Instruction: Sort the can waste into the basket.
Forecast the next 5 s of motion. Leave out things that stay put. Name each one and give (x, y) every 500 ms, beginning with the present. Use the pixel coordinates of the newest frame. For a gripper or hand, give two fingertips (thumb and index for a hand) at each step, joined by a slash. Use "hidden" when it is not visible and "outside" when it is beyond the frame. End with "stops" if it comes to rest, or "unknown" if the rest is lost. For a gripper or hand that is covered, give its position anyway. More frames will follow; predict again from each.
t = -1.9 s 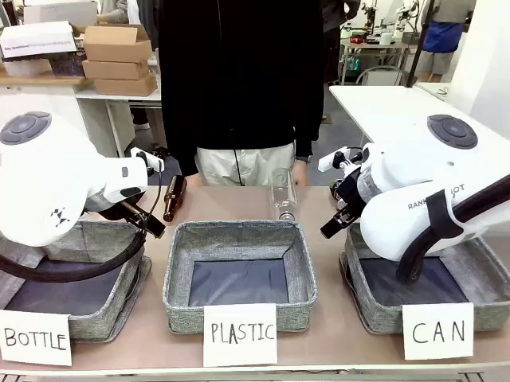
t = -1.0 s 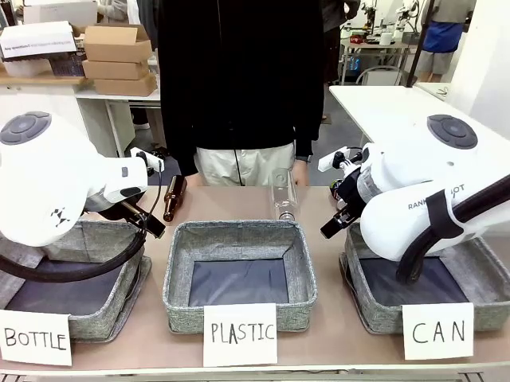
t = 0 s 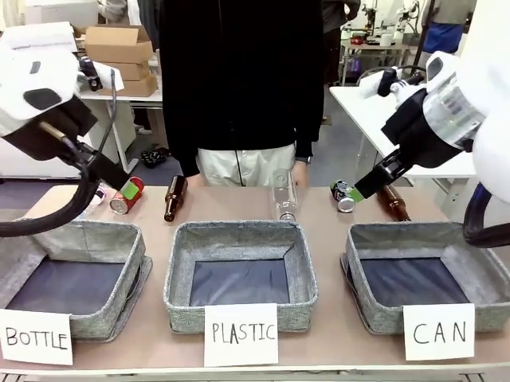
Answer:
brown glass bottle: (174, 197) (174, 197) (174, 197) (173, 198) (208, 116) (135, 149) (87, 207) (86, 228) (85, 248) (84, 269) (83, 290)
hand on the left: (202, 192)/(197, 202) (202, 192)/(197, 202) (214, 174)/(206, 181) (186, 195)/(162, 197) (211, 111)/(206, 124) (154, 144)/(126, 149) (117, 190)/(81, 193) (135, 191)/(107, 195) (154, 191)/(133, 197) (172, 191)/(159, 200) (190, 192)/(185, 202)
hand on the right: (293, 185)/(299, 195) (292, 185)/(297, 195) (292, 185)/(297, 195) (291, 185)/(296, 195) (292, 185)/(297, 195) (292, 185)/(297, 194) (291, 185)/(296, 194) (289, 184)/(294, 193) (287, 182)/(292, 192) (285, 181)/(290, 191) (283, 180)/(288, 189)
robot's left gripper: (130, 194)/(100, 175) (112, 186)/(86, 190) outside/(7, 180) outside outside stops
robot's right gripper: (384, 173)/(353, 193) (389, 182)/(359, 181) (471, 152)/(476, 101) (498, 149)/outside (499, 152)/outside (420, 161)/(395, 128) (414, 162)/(377, 152) (414, 162)/(377, 152) (421, 164)/(383, 157) (403, 161)/(368, 159) (366, 182)/(337, 180)

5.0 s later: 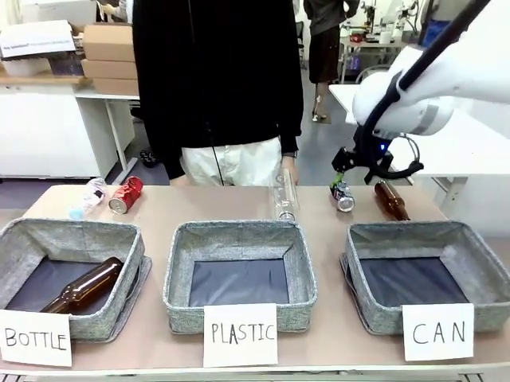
large clear plastic bottle: (284, 196) (284, 196) (284, 196) (278, 178) (247, 91) (239, 129) (237, 200) (234, 270) (238, 275) stops
dented black soda can: (342, 196) (342, 196) (343, 196) (344, 196) (345, 196) (381, 202) (425, 209) (469, 216) (468, 217) (417, 291) (413, 291)
hand on the left: (190, 192)/(185, 202) (194, 192)/(189, 202) (198, 192)/(193, 202) (201, 192)/(196, 201) (199, 192)/(193, 201) (196, 191)/(190, 201) (193, 190)/(187, 200) (190, 189)/(184, 199) (190, 188)/(184, 198) (191, 191)/(186, 201) (187, 192)/(182, 202)
hand on the right: (283, 180)/(288, 189) (276, 173)/(287, 183) (270, 167)/(285, 177) (263, 148)/(276, 159) (255, 79)/(237, 90) (248, 117)/(230, 131) (241, 181)/(232, 200) (233, 246)/(234, 268) (229, 227)/(239, 250) (279, 154)/(269, 168) (272, 175)/(274, 184)
robot's right gripper: (366, 182)/(337, 180) (363, 201)/(335, 200) (359, 204)/(334, 203) (353, 206)/(335, 205) (348, 205)/(339, 205) (349, 199)/(340, 198) (397, 178)/(385, 177) (476, 227)/(464, 226) (479, 230)/(458, 229) (482, 227)/(453, 224) (484, 218)/(447, 212)

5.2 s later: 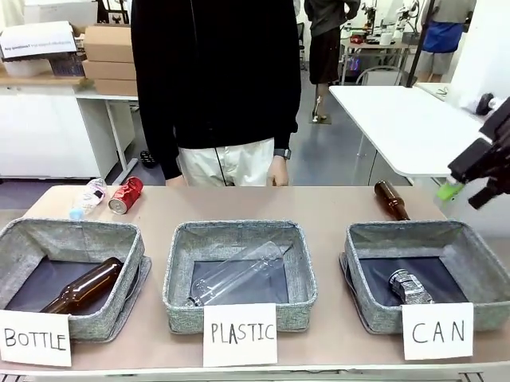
brown glass bottle: (392, 202) (392, 202) (392, 202) (392, 202) (374, 195) (328, 176) (267, 90) (239, 37) (241, 36) (240, 37) (216, 61)
hand on the left: (186, 192)/(180, 202) (184, 192)/(179, 203) (190, 192)/(185, 202) (198, 191)/(192, 202) (200, 191)/(195, 201) (200, 191)/(194, 201) (199, 191)/(194, 201) (199, 191)/(194, 201) (202, 189)/(196, 199) (216, 152)/(212, 163) (218, 62)/(224, 74)
hand on the right: (269, 183)/(276, 190) (280, 183)/(286, 191) (278, 184)/(283, 192) (296, 173)/(298, 183) (310, 163)/(314, 174) (301, 164)/(315, 178) (266, 88)/(271, 93) (246, 36)/(242, 34) (247, 35)/(244, 33) (247, 34)/(243, 33) (250, 36)/(242, 42)
robot's left gripper: outside outside outside outside outside (62, 132)/(45, 162) (103, 141)/(76, 157) (102, 133)/(74, 150) (70, 118)/(51, 143) outside outside
robot's right gripper: (470, 204)/(440, 192) (460, 125)/(476, 77) (457, 129)/(470, 83) stops

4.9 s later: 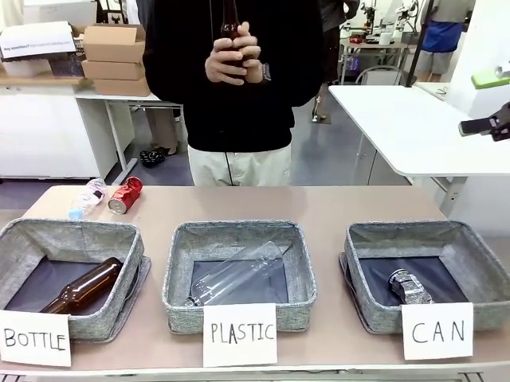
brown glass bottle: (232, 41) (154, 143) (75, 246) (44, 286) stops
hand on the left: (232, 42)/(242, 56) (161, 144)/(153, 148) (90, 245)/(64, 241) (106, 253)/(81, 251) (178, 199)/(169, 206) (193, 188)/(186, 197) (192, 188)/(185, 198) (195, 189)/(189, 199) (200, 189)/(194, 199) (197, 188)/(191, 198) (191, 185)/(185, 194)
hand on the right: (246, 23)/(238, 29) (263, 87)/(258, 94) (279, 152)/(278, 159) (283, 179)/(284, 187) (277, 182)/(281, 190) stops
robot's left gripper: outside outside outside outside outside (112, 162)/(90, 171) (113, 165)/(90, 173) (138, 185)/(116, 183) (143, 191)/(120, 187) (137, 200)/(129, 199) (132, 200)/(132, 200)

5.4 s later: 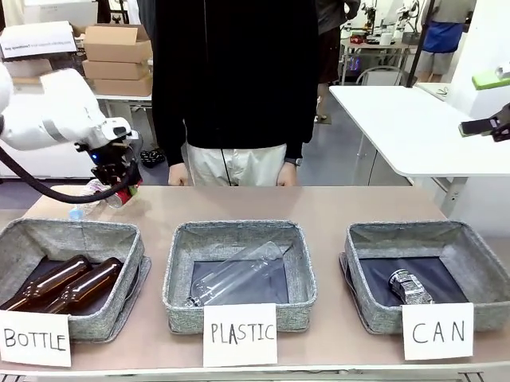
dented black soda can: (412, 291) (412, 291) (412, 291) (412, 291) (412, 291) (412, 291) (412, 291) (412, 291) (412, 291) (437, 286) (453, 281)
red cola can: (124, 189) (45, 154) (0, 130) (116, 142) (273, 184) (356, 212) (372, 218) (425, 221) (420, 236) (421, 290) (424, 298)
small water bottle with blue cap: (88, 200) (88, 200) (88, 200) hidden (223, 42) (226, 39) (232, 33) stops
hand on the left: (186, 182)/(181, 191) (179, 177)/(177, 185) (103, 174)/(81, 176) (135, 167)/(116, 168) (201, 96)/(181, 89) (239, 46)/(218, 33) (243, 39)/(224, 23) stops
robot's left gripper: (135, 195)/(123, 195) (77, 162)/(69, 169) outside (68, 140)/(66, 151) (303, 179)/(293, 182) (393, 246)/(380, 242) (391, 226)/(379, 222) (447, 230)/(433, 219) (445, 243)/(429, 230) (446, 242)/(419, 218) (366, 207)/(343, 197)
robot's right gripper: (461, 130)/(473, 84) (461, 129)/(474, 83) (461, 130)/(474, 83) (461, 130)/(474, 84) outside outside outside outside outside stops

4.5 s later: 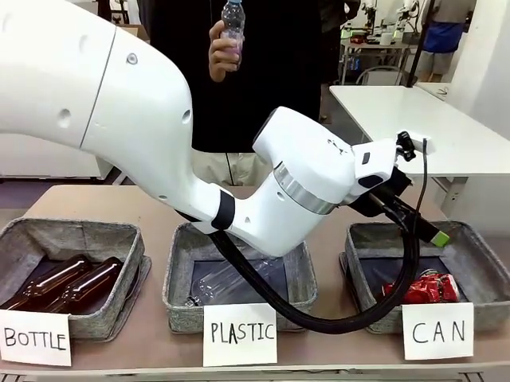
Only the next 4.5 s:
dented black soda can: (437, 286) (453, 281) (443, 279) stops
small water bottle with blue cap: (232, 33) (232, 33) (229, 59) (207, 186) (199, 271) (200, 275) stops
hand on the left: (243, 39)/(224, 22) (243, 38)/(224, 22) (242, 61)/(221, 49) (226, 177)/(199, 181) (217, 245)/(192, 258) (207, 188)/(197, 199) (197, 178)/(192, 188) (191, 192)/(185, 202) (193, 192)/(187, 202) (209, 191)/(203, 201)
hand on the right: outside outside (284, 185)/(290, 194) (287, 183)/(292, 191) (289, 184)/(294, 192) (280, 184)/(285, 193) (279, 184)/(284, 192) (281, 184)/(286, 192) (285, 185)/(290, 193) (295, 185)/(300, 194)
robot's left gripper: (446, 242)/(419, 218) (366, 207)/(343, 197) (158, 129)/(147, 155) (54, 111)/(69, 155) (46, 114)/(66, 158) stops

